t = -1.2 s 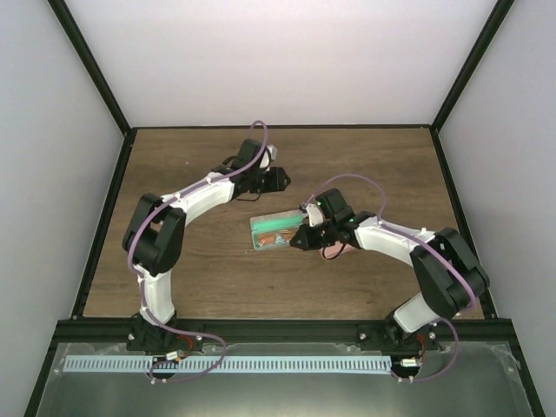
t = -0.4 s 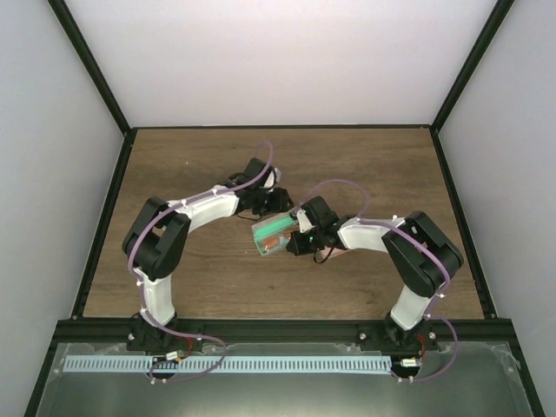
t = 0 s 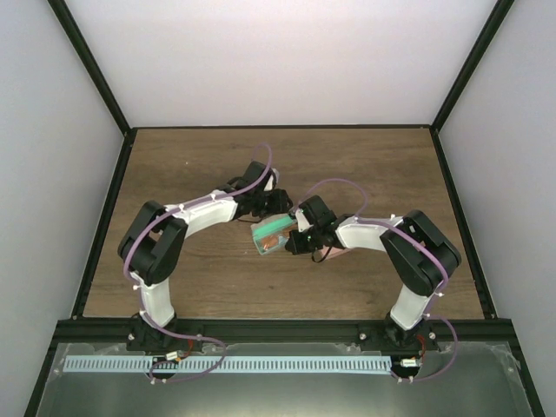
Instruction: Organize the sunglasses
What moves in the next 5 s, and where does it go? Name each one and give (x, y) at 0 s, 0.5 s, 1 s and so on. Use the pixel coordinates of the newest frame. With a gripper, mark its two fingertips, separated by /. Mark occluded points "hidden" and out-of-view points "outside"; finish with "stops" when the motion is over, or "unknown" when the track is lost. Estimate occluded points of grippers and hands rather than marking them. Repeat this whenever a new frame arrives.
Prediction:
left gripper: (292, 204)/(291, 208) (289, 206)/(288, 210) (287, 202)/(286, 206) (269, 197)/(269, 201) (263, 202)/(263, 206) (267, 218)/(266, 222) (282, 221)/(281, 225) (287, 209)/(286, 213) (292, 190)/(291, 195) (269, 179)/(269, 183) (246, 166)/(246, 171)
right gripper: (286, 248)/(285, 245) (285, 248)/(284, 244) (285, 245)/(284, 242) (285, 244)/(284, 241) (285, 244)/(284, 240) (284, 240)/(283, 236) (283, 239)/(282, 236) (288, 227)/(288, 224) (314, 207)/(314, 203) (341, 202)/(341, 197) (345, 202)/(345, 197)

